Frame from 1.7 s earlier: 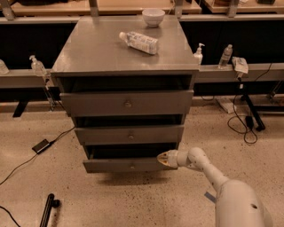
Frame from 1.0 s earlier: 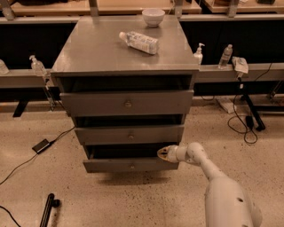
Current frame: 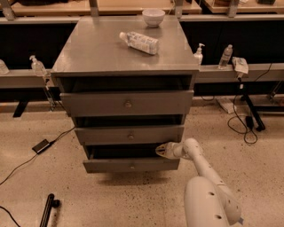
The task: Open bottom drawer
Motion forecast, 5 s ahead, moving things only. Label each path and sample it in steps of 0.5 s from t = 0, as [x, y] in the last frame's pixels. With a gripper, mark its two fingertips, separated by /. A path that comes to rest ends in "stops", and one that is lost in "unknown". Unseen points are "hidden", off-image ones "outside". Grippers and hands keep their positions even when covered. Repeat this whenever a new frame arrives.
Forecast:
white robot gripper with yellow fingers: [156, 149]/[156, 151] [155, 151]/[155, 153] [156, 151]/[156, 153] [156, 152]/[156, 153] [156, 152]/[156, 153] [156, 152]/[156, 153] [156, 152]/[156, 153] [156, 152]/[156, 153] [156, 152]/[156, 153] [158, 147]/[156, 157] [160, 142]/[157, 160]

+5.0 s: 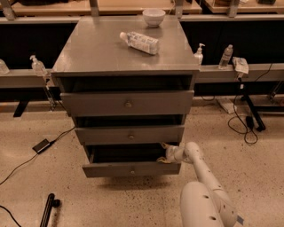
white robot gripper with yellow fingers: [160, 142]/[157, 160] [157, 149]/[157, 159] [158, 153]/[158, 158] [160, 156]/[160, 158] [160, 157]/[160, 159] [160, 157]/[160, 159] [160, 157]/[160, 159] [160, 157]/[160, 159] [160, 157]/[160, 159] [160, 157]/[160, 159] [159, 150]/[158, 161]

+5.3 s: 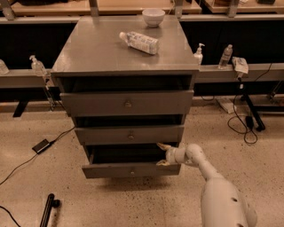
white robot gripper with yellow fingers: [157, 144]/[157, 164] [156, 146]/[156, 162] [156, 154]/[156, 156] [155, 153]/[155, 155] [155, 153]/[155, 155] [156, 153]/[156, 155] [156, 154]/[156, 156] [157, 156]/[157, 158] [157, 157]/[157, 159] [158, 159]/[158, 161] [157, 161]/[157, 163]

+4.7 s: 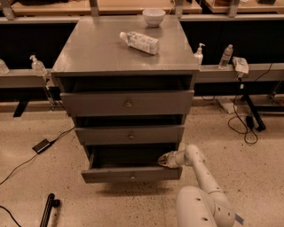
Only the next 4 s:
grey drawer with round knob: [132, 164] [132, 165] [132, 166] [132, 167] [132, 168] stops
white robot gripper with yellow fingers: [158, 160]/[158, 162] [156, 162]/[156, 164] [153, 164]/[154, 166] [150, 167]/[151, 169] [149, 169]/[150, 171] [150, 171]/[151, 173] [152, 172]/[152, 174] [154, 170]/[155, 173] [159, 166]/[159, 168]

